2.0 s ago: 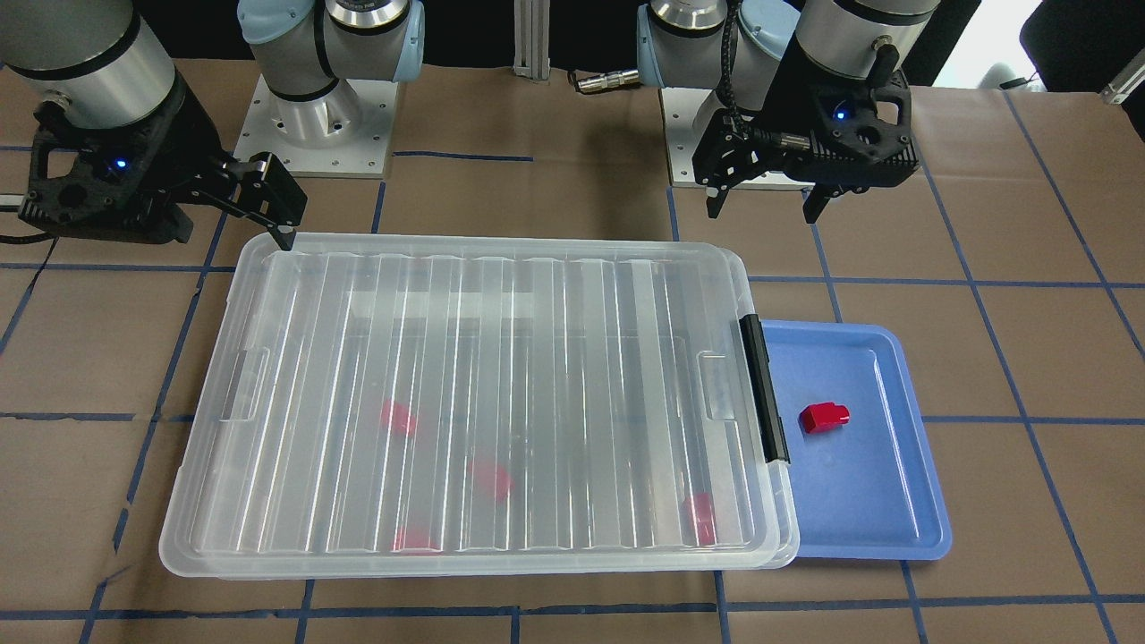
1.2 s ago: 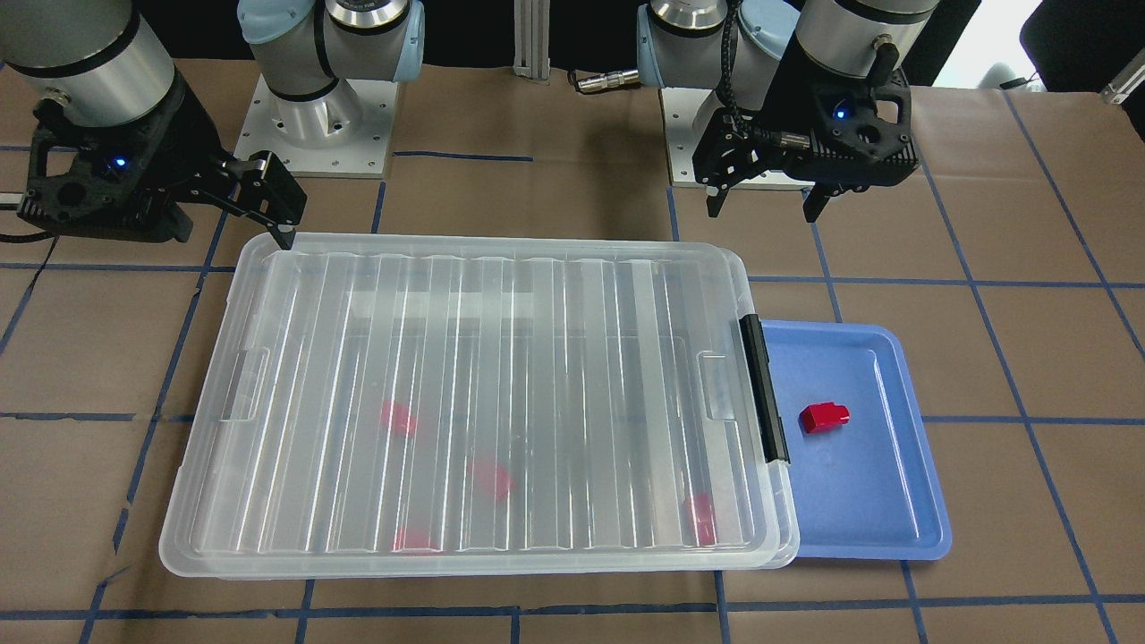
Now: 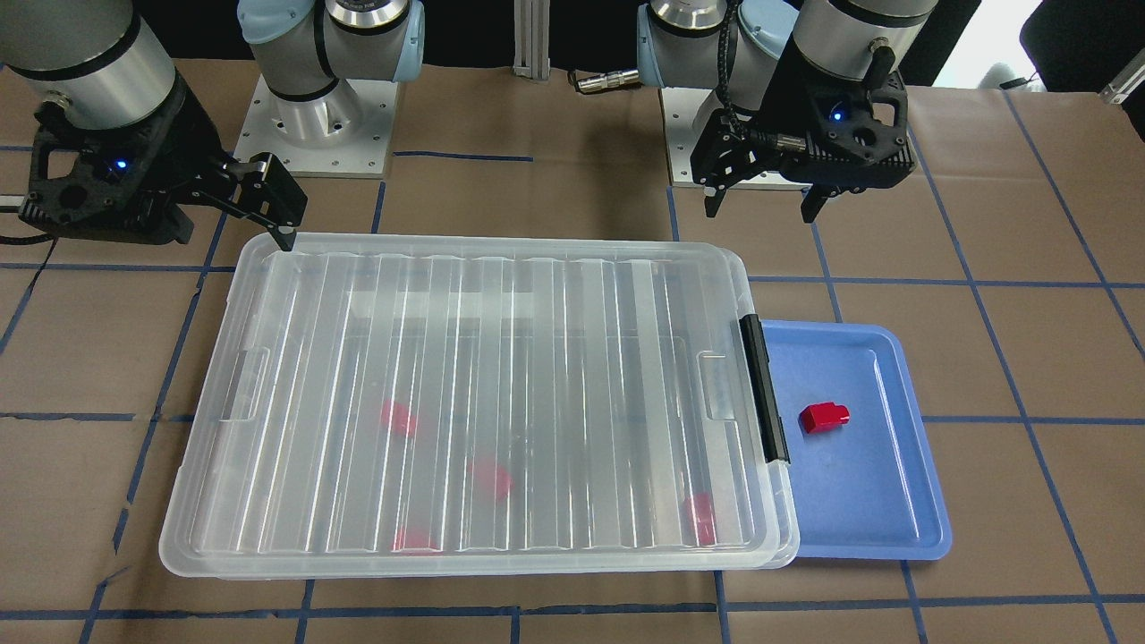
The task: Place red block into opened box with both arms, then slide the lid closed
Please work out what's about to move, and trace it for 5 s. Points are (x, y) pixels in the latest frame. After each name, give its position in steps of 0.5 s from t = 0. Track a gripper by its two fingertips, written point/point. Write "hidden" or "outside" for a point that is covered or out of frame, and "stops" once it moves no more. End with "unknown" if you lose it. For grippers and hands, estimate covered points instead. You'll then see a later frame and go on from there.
clear plastic lid: (485, 399) (485, 399) (485, 399) (484, 399) (484, 399) (463, 399) (393, 398) (333, 397) (303, 396) (281, 395) (281, 395)
robot's left gripper: (800, 218)/(712, 212) (796, 204)/(709, 198) (808, 189)/(721, 185) (802, 196)/(716, 193) (800, 195)/(714, 191) (804, 200)/(717, 196) (806, 203)/(720, 198) (831, 210)/(743, 197) (889, 222)/(802, 201) (907, 259)/(838, 204) (884, 336)/(845, 271)
robot's right gripper: (287, 243)/(193, 235) (269, 263)/(173, 261) (205, 315)/(112, 319) (225, 335)/(145, 340) (247, 331)/(171, 337) (228, 340)/(149, 346) (163, 338)/(82, 342) (92, 333)/(8, 334) (55, 326)/outside (1, 312)/outside (75, 247)/outside

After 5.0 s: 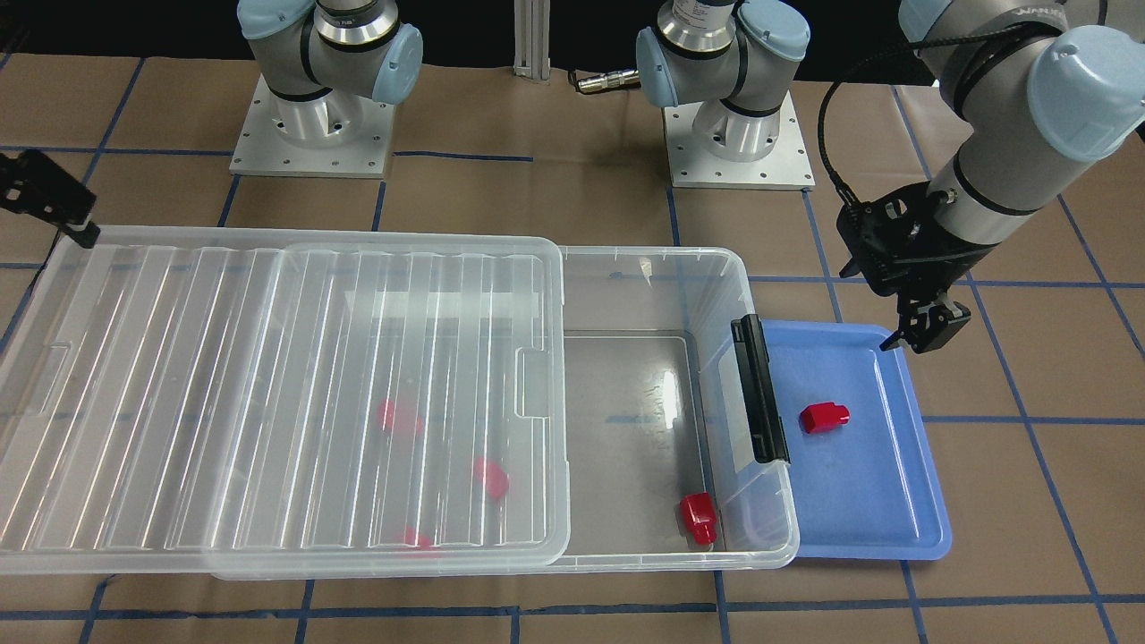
red block: (823, 417) (823, 417) (823, 417) (828, 415) (835, 412) (823, 404) (759, 387) (696, 369) (660, 377) (642, 404) (639, 411)
robot's left gripper: (884, 343)/(846, 277) (867, 399)/(837, 338) (848, 437)/(821, 378) (837, 441)/(814, 386) (831, 429)/(821, 405) (856, 405)/(846, 381) (811, 357)/(802, 331) (704, 355)/(700, 329) (651, 395)/(649, 371) (641, 414)/(640, 392) (649, 416)/(643, 368)
robot's right gripper: (90, 243)/outside (228, 224)/(135, 209) (246, 224)/(154, 209) stops

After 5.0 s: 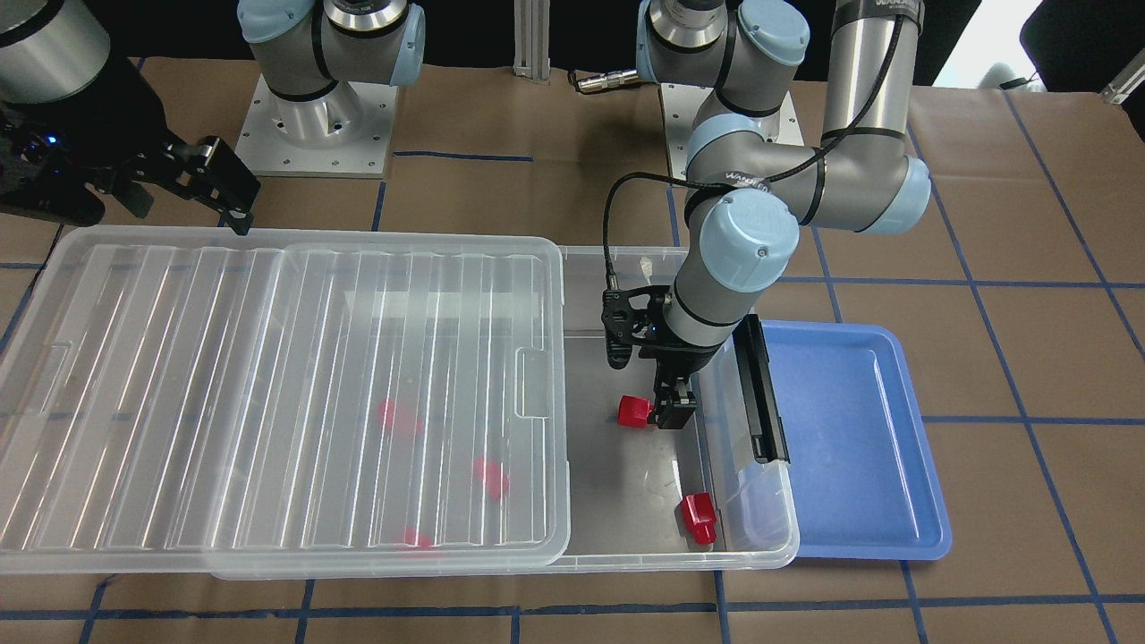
clear plastic lid: (281, 395) (281, 395) (281, 395) (281, 395) (281, 395) (309, 395) (354, 395) (400, 395) (433, 396) (466, 397) (490, 397)
robot's left gripper: (652, 413)/(645, 360) (690, 329)/(673, 258) (768, 280)/(715, 216) (804, 258)/(719, 223) (804, 244)/(713, 240) (799, 217)/(710, 216) stops
robot's right gripper: (244, 226)/(151, 210) (242, 227)/(149, 212) (161, 233)/(60, 226) outside outside (16, 324)/outside (87, 324)/(11, 324) (146, 327)/(73, 329) (198, 331)/(126, 334) (228, 333)/(156, 338) (165, 326)/(77, 330)

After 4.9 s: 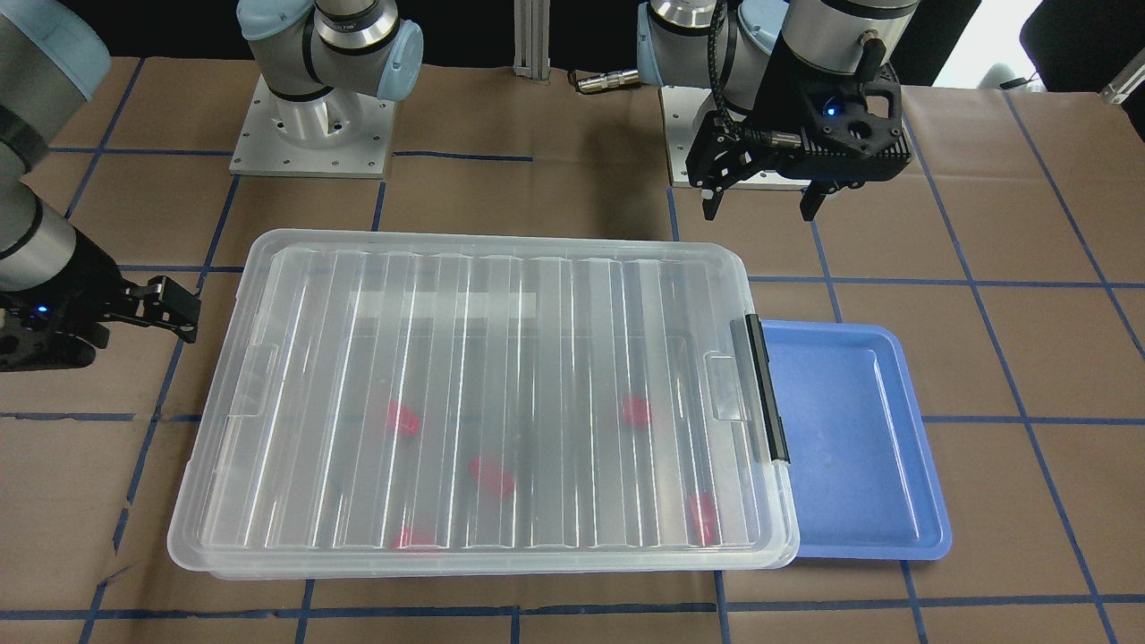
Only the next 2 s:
robot's right gripper: (192, 333)/(111, 337) (146, 265)/(47, 262) (262, 235)/(163, 228) (272, 230)/(172, 224) (274, 230)/(175, 223)

